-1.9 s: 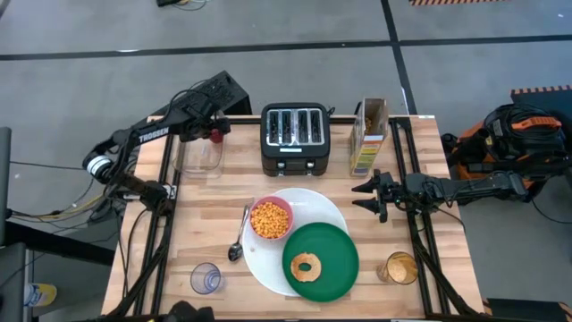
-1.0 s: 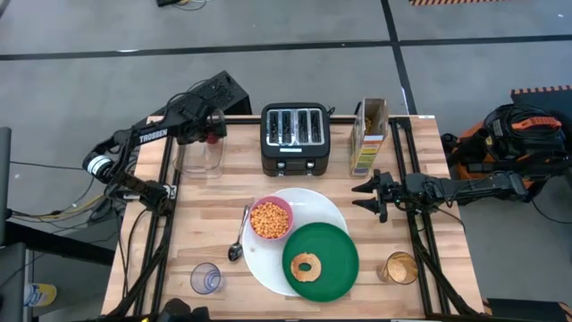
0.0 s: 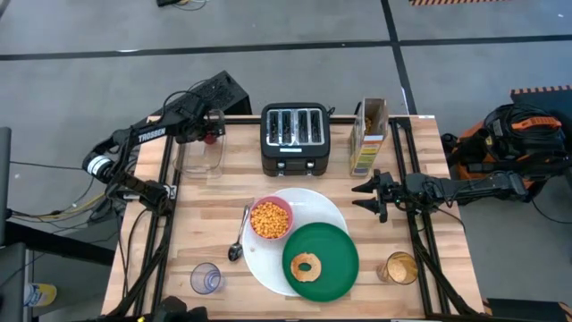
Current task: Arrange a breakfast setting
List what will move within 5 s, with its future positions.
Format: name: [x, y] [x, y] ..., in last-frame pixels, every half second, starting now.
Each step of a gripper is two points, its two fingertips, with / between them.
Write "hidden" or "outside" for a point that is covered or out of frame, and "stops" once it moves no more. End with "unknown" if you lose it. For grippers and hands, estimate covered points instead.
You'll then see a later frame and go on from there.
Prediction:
dark red apple: [209, 135] [209, 130] [216, 123] [248, 139] [277, 181] [295, 220] [312, 238] [322, 245] [326, 246] [325, 243] [330, 244]
robot's left gripper: [202, 137]/[215, 134] [199, 133]/[212, 130] [211, 122]/[222, 121] [245, 132]/[251, 137] [276, 175]/[277, 185] [295, 216]/[294, 228] [313, 230]/[313, 243] [324, 239]/[324, 251] [327, 239]/[328, 251] [323, 236]/[326, 247] [323, 235]/[326, 248]

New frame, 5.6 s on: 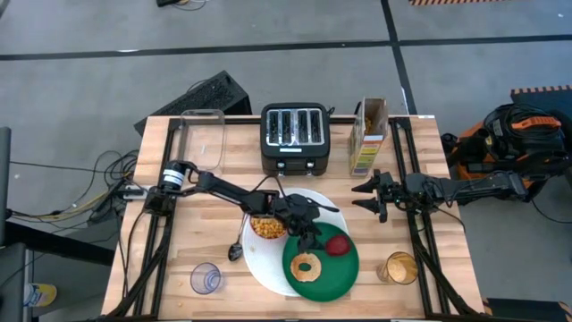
robot's left gripper: [323, 235]/[326, 248] [329, 234]/[331, 247] [329, 189]/[330, 207] [270, 163]/[267, 188] [225, 175]/[221, 197] [223, 190]/[216, 211] [227, 191]/[224, 210] stops

